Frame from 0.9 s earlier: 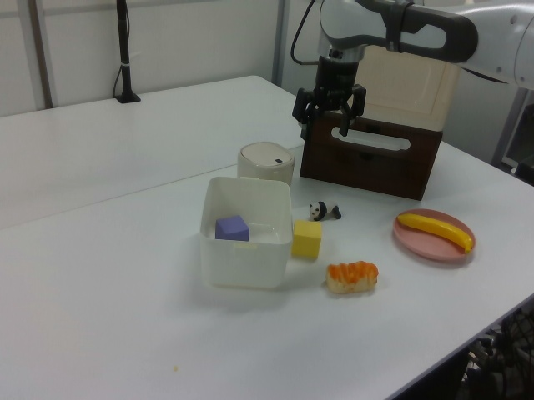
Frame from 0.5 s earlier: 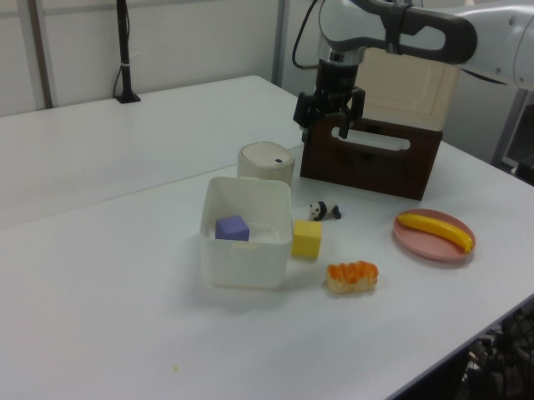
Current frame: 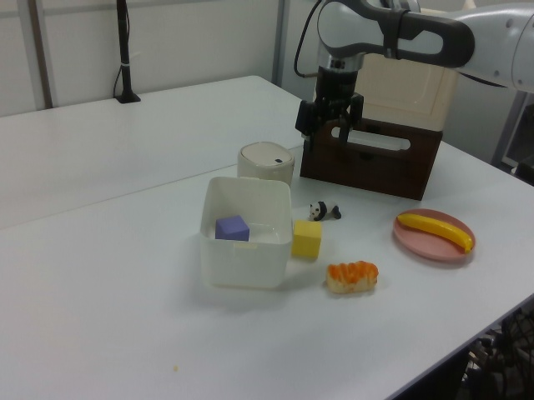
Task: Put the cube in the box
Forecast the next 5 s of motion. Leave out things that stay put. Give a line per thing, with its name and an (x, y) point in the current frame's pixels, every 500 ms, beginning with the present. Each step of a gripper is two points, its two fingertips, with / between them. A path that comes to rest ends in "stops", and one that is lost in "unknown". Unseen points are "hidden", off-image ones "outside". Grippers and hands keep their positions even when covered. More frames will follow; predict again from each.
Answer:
yellow cube: (306, 239) (306, 239) (306, 239) (306, 239) (305, 239) (331, 220) (327, 165) (261, 185) (244, 205) (238, 215) (238, 215)
gripper: (342, 143)/(310, 150) (341, 167)/(324, 181) (338, 198)/(334, 215) (327, 215)/(324, 234) (317, 229)/(314, 248) (338, 215)/(339, 226) (339, 157)/(341, 168) (274, 178)/(271, 190) (262, 170)/(253, 189) (310, 160)/(283, 171) unknown

